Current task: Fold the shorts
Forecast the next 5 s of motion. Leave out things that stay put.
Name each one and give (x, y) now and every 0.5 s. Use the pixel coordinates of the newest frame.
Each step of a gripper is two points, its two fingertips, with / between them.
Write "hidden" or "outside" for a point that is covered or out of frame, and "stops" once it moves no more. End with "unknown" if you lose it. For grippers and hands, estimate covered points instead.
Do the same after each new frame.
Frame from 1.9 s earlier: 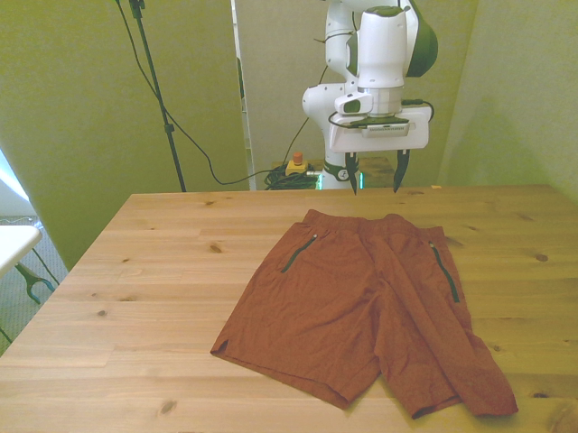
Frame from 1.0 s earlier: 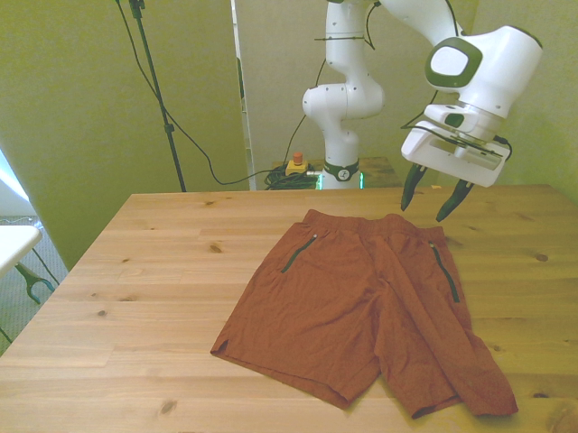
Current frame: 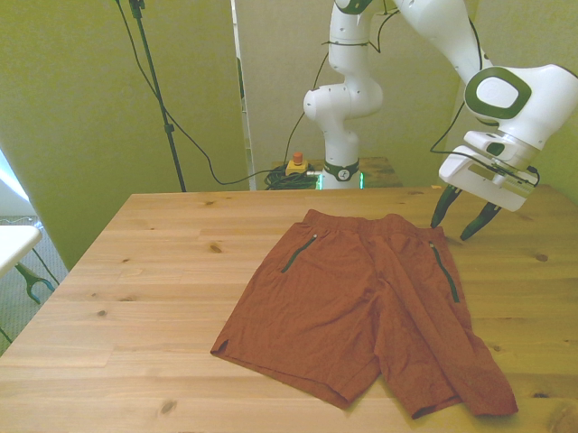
rust-orange shorts: (366, 312) (366, 312) (366, 312) (366, 312) (366, 312) (372, 308) (376, 303) (379, 299) (371, 297) (361, 295) (351, 294)
gripper: (435, 224)/(463, 235) (429, 225)/(457, 236) (427, 226)/(447, 235) (426, 230)/(436, 234) (429, 232)/(430, 233) (439, 228)/(439, 228) (451, 209)/(451, 209) (432, 183)/(432, 183) (395, 160)/(395, 160) (353, 160)/(353, 160) (307, 198)/(307, 198)

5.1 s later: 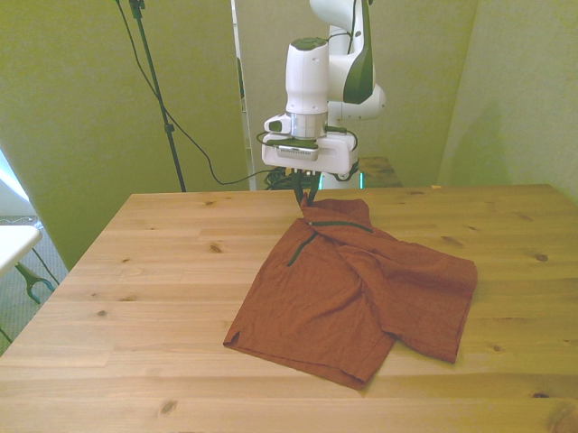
gripper: (304, 202)/(305, 202) (301, 213)/(318, 216) (298, 213)/(328, 218) (297, 211)/(331, 216) (323, 188)/(360, 191) (409, 209)/(435, 220) (449, 242)/(469, 250) (453, 249)/(473, 257) (437, 254)/(459, 263) (443, 261)/(466, 270) (444, 264)/(465, 271)

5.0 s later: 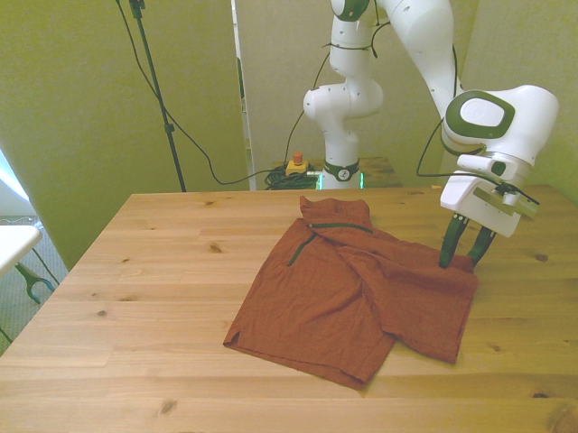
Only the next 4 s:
rust-orange shorts: (349, 293) (349, 293) (349, 293) (349, 292) (335, 297) (321, 301) (317, 301) (312, 301) (311, 301)
gripper: (444, 264)/(465, 271) (445, 268)/(456, 272) (448, 272)/(449, 272) (448, 263)/(448, 263) (390, 228)/(390, 228) (329, 240)/(329, 240) (280, 267)/(280, 267) (205, 276)/(217, 282) (288, 258)/(319, 262)

